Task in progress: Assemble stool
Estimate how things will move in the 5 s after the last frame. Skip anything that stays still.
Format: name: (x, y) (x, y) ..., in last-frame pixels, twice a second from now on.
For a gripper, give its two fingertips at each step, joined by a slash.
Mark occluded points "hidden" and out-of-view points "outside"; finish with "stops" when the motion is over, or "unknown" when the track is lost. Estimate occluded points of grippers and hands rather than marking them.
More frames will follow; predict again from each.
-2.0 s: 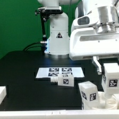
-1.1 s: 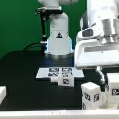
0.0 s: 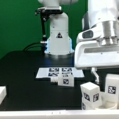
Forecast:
white stool leg: (112, 89) (113, 89) (113, 89) (112, 89) (112, 89) (111, 89) (113, 90) (114, 91) (114, 92) stops
gripper: (102, 83)/outside (107, 85)/outside (104, 85)/outside (100, 83)/outside (100, 82)/outside (102, 84)/(114, 86) (105, 84)/(112, 87) (109, 84)/(110, 88) (111, 84)/(110, 89) (106, 76)/outside (107, 77)/outside

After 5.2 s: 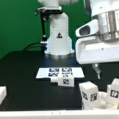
white stool leg: (114, 92) (114, 92) (114, 92) (114, 92) (114, 91) (113, 91) (111, 92) (110, 93) (109, 94) (108, 94) (107, 93)
white stool leg: (90, 95) (90, 96) (91, 96) (91, 96) (91, 94) (91, 94) (92, 96) (92, 96) (90, 95) (88, 94) (87, 94)
gripper: (104, 78)/outside (109, 84)/outside (114, 86)/outside outside (117, 89)/outside (113, 88)/outside (108, 88)/outside (104, 88)/(116, 91) (104, 87)/(109, 92) (109, 87)/(106, 91) (110, 86)/(105, 92)

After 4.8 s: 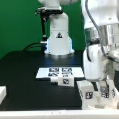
white stool leg: (107, 94) (108, 93) (108, 93) (108, 93) (108, 93) (108, 93) (108, 93) (107, 92) (108, 92) (110, 93) (112, 95)
white stool leg: (87, 94) (87, 94) (87, 94) (87, 94) (87, 94) (87, 94) (87, 94) (85, 92) (84, 91) (86, 93) (87, 92)
round white stool seat: (100, 104) (100, 104) (100, 104) (100, 104) (100, 104) (100, 104) (100, 104) (98, 103) (97, 102) (99, 104) (99, 103)
gripper: (110, 86)/(106, 91) (108, 81)/(111, 87) (103, 79)/(116, 83) (99, 73)/outside (98, 76)/outside (100, 81)/outside (101, 91)/(118, 86) (104, 89)/(114, 87) (102, 87)/(115, 89) (105, 87)/(115, 91) (110, 88)/(112, 92)

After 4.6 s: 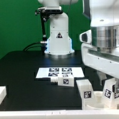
white stool leg: (111, 93) (112, 95) (111, 96) (110, 96) (110, 96) (110, 96) (110, 96) (110, 96) (110, 96) (110, 97) (109, 97)
white stool leg: (86, 93) (87, 92) (86, 92) (85, 92) (85, 92) (85, 92) (85, 92) (85, 92) (85, 92) (85, 91) (86, 89)
gripper: (106, 86)/(115, 91) (110, 88)/(112, 92) (114, 88)/(111, 92) (108, 78)/(118, 86) (104, 78)/outside (101, 79)/outside (102, 82)/outside (105, 87)/(115, 79) (107, 94)/(109, 85) (105, 92)/(109, 87) (101, 90)/(111, 88)

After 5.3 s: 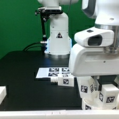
white stool leg: (108, 97) (96, 97) (92, 96) (90, 95) (89, 95) (87, 94) stops
white stool leg: (86, 88) (91, 85) (95, 86) (97, 86) (98, 87) (99, 87) stops
gripper: (100, 90)/(112, 89) (92, 88)/(105, 91) (90, 87)/(99, 91) (88, 84)/(91, 89) (87, 79)/(92, 88) (84, 72)/(89, 79) (83, 72)/(88, 79) (76, 66)/(84, 70) (67, 68)/(84, 70) (65, 71)/(85, 71) (61, 71)/(81, 70)

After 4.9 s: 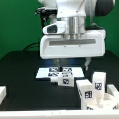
white stool leg: (63, 80) (63, 80) (63, 80) (63, 80) (63, 80) (64, 80) (61, 79) (56, 78) (53, 78) stops
gripper: (62, 71)/(83, 70) (61, 73)/(79, 71) (63, 76)/(74, 70) (61, 76)/(66, 69) (66, 84)/(70, 76) (66, 84)/(70, 79) (60, 81)/(66, 79) (52, 80)/(61, 80) (47, 80)/(54, 81) (45, 77)/(59, 78) (43, 76)/(56, 78)

